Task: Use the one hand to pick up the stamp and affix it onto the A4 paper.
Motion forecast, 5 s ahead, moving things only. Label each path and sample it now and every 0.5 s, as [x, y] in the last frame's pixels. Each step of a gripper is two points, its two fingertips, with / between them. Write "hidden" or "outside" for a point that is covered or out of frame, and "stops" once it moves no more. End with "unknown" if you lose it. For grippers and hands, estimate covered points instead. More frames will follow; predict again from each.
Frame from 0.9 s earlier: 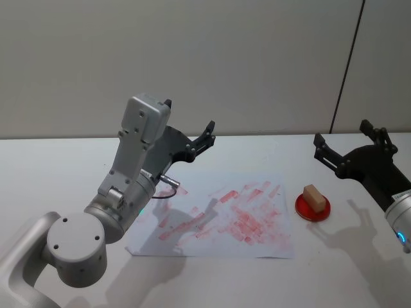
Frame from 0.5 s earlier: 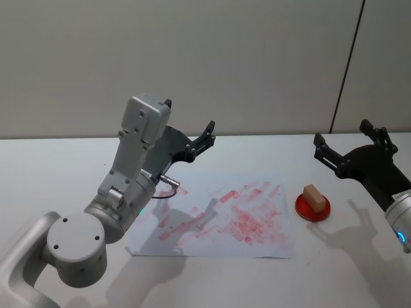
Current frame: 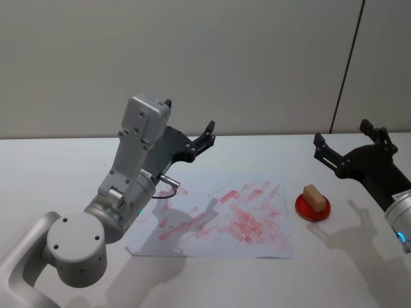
wooden stamp block: [314, 198] [314, 198] [314, 198] [314, 198] [314, 198] [313, 198] [312, 191] [297, 167] [263, 165] [245, 182] [241, 199]
robot's right gripper: [319, 138]/[362, 124] [324, 147]/[366, 134] [315, 173]/[354, 160] [296, 189]/[332, 175] [292, 195]/[325, 182] [298, 194]/[316, 187] [304, 189]/[312, 186] [294, 159]/[302, 155] [251, 154]/[258, 150] [232, 188]/[239, 183] [232, 210]/[238, 205]

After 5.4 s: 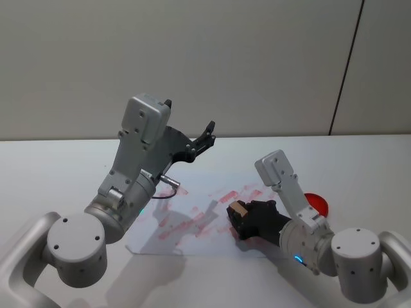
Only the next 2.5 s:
wooden stamp block: [238, 212] [257, 180] [291, 166] [309, 175] [313, 185] [315, 193]
robot's right gripper: [231, 211]/[238, 206] [241, 170]/[249, 166] [288, 159]/[296, 155] [302, 169]/[310, 165] [306, 181]/[313, 178] [308, 193]/[318, 188]

